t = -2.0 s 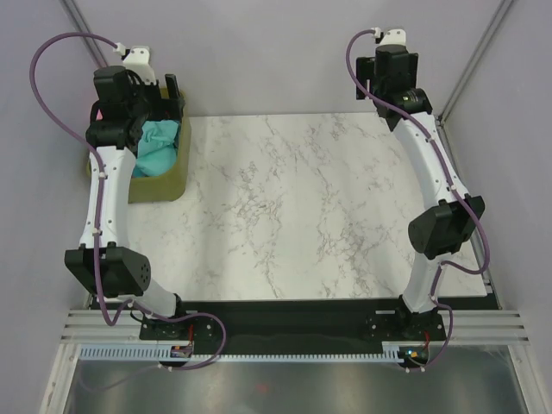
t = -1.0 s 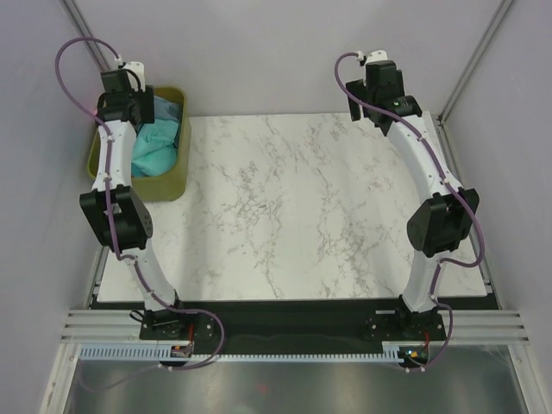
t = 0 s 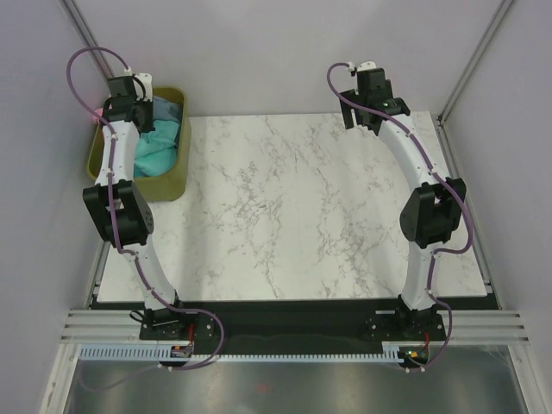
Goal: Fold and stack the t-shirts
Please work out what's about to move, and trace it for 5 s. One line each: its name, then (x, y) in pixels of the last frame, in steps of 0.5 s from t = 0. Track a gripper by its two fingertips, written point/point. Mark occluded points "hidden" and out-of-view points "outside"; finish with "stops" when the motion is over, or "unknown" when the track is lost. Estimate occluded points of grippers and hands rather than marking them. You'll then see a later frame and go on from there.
teal t-shirt: (152, 149) (152, 135) (150, 134) (142, 152) (143, 154) (144, 153) (158, 142) (211, 143) (281, 200) (296, 216) (296, 216)
grey-blue t-shirt: (160, 112) (164, 99) (166, 97) (155, 118) (156, 123) (156, 123) (157, 122) (153, 132) stops
robot's left gripper: (147, 126)/(147, 126) (146, 106)/(146, 106) (138, 81)/(138, 81) (101, 121)/(119, 121) (108, 128)/(134, 130) (140, 150)/(140, 150) (154, 109)/(154, 109) (231, 93)/(231, 93) (288, 139)/(302, 150) (227, 195)/(248, 201) (219, 198)/(240, 204)
robot's right gripper: (353, 120)/(381, 113) (354, 120)/(381, 112) (355, 116)/(383, 109) (354, 118)/(383, 110) (353, 124)/(381, 116) (346, 127)/(373, 120) (351, 121)/(378, 115) (363, 98)/(394, 91) (371, 104)/(403, 96) (336, 178)/(352, 166) (335, 207)/(350, 199)

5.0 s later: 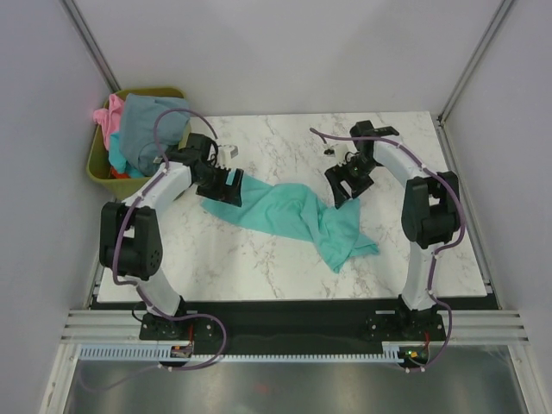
teal t-shirt: (296, 216) (296, 216) (332, 172) (326, 185) (338, 201) stops
robot's left gripper: (219, 198)/(240, 204) (210, 193)/(233, 199) (210, 163)/(233, 169) (202, 135)/(228, 143) (223, 133)/(245, 139) (227, 148)/(247, 153) (232, 161)/(251, 166) (243, 178)/(262, 185) stops
robot's right gripper: (337, 207)/(352, 198) (353, 197)/(353, 197) (371, 105)/(371, 105) (349, 168)/(356, 159) (377, 145)/(396, 140) (405, 160)/(421, 162) (386, 159)/(397, 162) (373, 143)/(383, 147) (357, 142)/(364, 145) (376, 143)/(383, 147) (371, 145)/(377, 148)

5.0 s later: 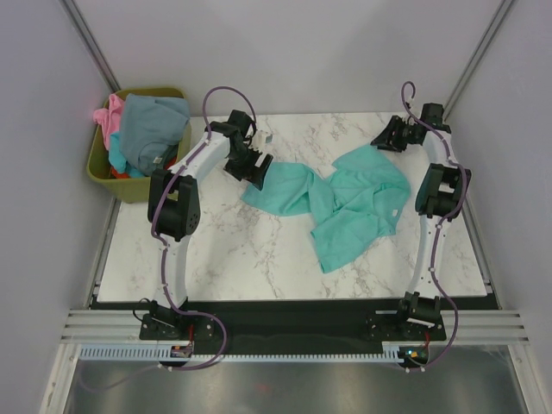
teal t-shirt: (338, 202) (338, 202) (344, 191) (353, 174) (352, 177) (352, 177) (346, 173) (329, 190) (324, 195) stops
robot's left gripper: (243, 180)/(262, 189) (243, 178)/(262, 187) (242, 147)/(263, 156) (253, 162)/(269, 168) (272, 159)/(285, 164) (282, 162)/(282, 162) (272, 144)/(272, 144) (244, 197)/(256, 203) (236, 189)/(245, 194) (238, 193)/(245, 200) (245, 203)/(252, 211)
robot's right gripper: (371, 145)/(377, 148) (369, 151)/(369, 151) (373, 128)/(373, 128) (373, 111)/(373, 111) (367, 119)/(367, 119) (368, 123)/(368, 123) (378, 103)/(378, 103) (377, 112)/(377, 112) stops

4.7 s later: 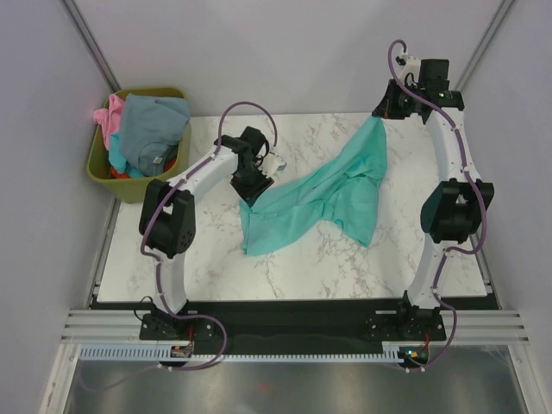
teal t-shirt: (324, 195) (324, 195) (324, 195) (324, 195) (324, 195) (324, 195) (324, 195) (324, 195) (325, 187) (334, 166) (348, 143)
robot's left gripper: (244, 197)/(251, 206) (250, 205)/(256, 213) (253, 201)/(259, 208) (257, 207)/(262, 215) (252, 208)/(257, 216) (251, 206)/(256, 213) (254, 203)/(258, 209) (252, 211)/(254, 213) (258, 183)/(258, 183) (244, 151)/(244, 151) (222, 105)/(222, 105)
robot's right gripper: (373, 114)/(373, 114) (373, 114)/(373, 114) (373, 114)/(373, 114) (372, 115)/(372, 115) (373, 115)/(373, 115) (373, 115)/(373, 115) (373, 115)/(373, 115) (373, 115)/(373, 115) (378, 109)/(378, 109) (392, 92)/(392, 92) (459, 61)/(459, 61)

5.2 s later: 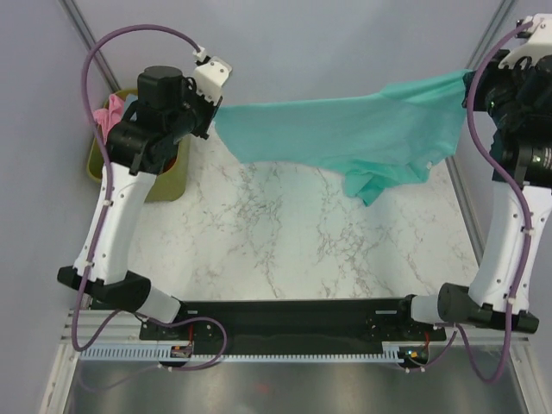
teal t-shirt: (355, 134) (339, 172) (359, 227) (323, 243) (318, 221) (319, 200) (319, 199) (319, 203) (320, 212) stops
robot's left gripper: (213, 111)/(213, 111) (173, 137)/(173, 137) (177, 151)/(177, 151) (222, 175)/(222, 175) (227, 148)/(227, 148) (229, 142)/(229, 142) (227, 139)/(227, 139) (226, 154)/(226, 154) (223, 171)/(223, 171) (226, 191)/(226, 191) (217, 195)/(235, 202)
robot's right gripper: (469, 74)/(469, 74) (507, 108)/(507, 108) (546, 108)/(546, 108) (419, 139)/(419, 139) (394, 131)/(394, 131) (386, 128)/(386, 128) (391, 114)/(391, 114) (393, 129)/(393, 129) (393, 152)/(393, 152) (390, 165)/(390, 165) (380, 180)/(391, 179)

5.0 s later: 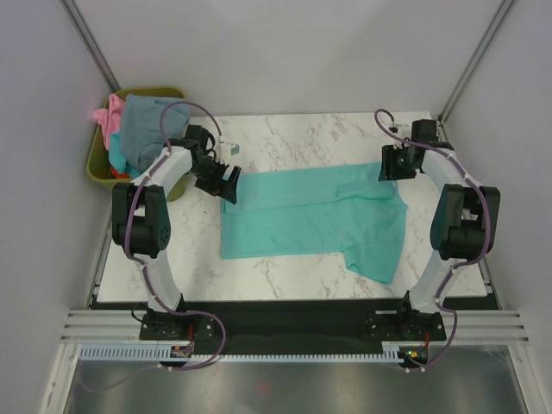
teal t-shirt: (320, 216) (320, 216) (320, 216) (321, 216) (322, 216) (323, 216) (322, 221) (321, 228) (320, 231) (320, 226) (323, 204)
robot's left gripper: (217, 194)/(235, 201) (226, 183)/(243, 188) (236, 188)/(251, 192) (239, 190)/(255, 193) (242, 188)/(257, 191) (243, 189)/(259, 192) (244, 189)/(259, 192) (244, 189)/(260, 192) (245, 189)/(261, 191) (246, 186)/(262, 188) (244, 171)/(262, 175)
robot's right gripper: (380, 179)/(391, 178) (376, 170)/(386, 170) (374, 181)/(384, 181) (375, 186)/(383, 186) (372, 201)/(380, 201) (369, 178)/(376, 178) (366, 183)/(373, 183) (364, 208)/(371, 208) (362, 216)/(370, 216) (361, 201)/(369, 202) (360, 170)/(368, 169)

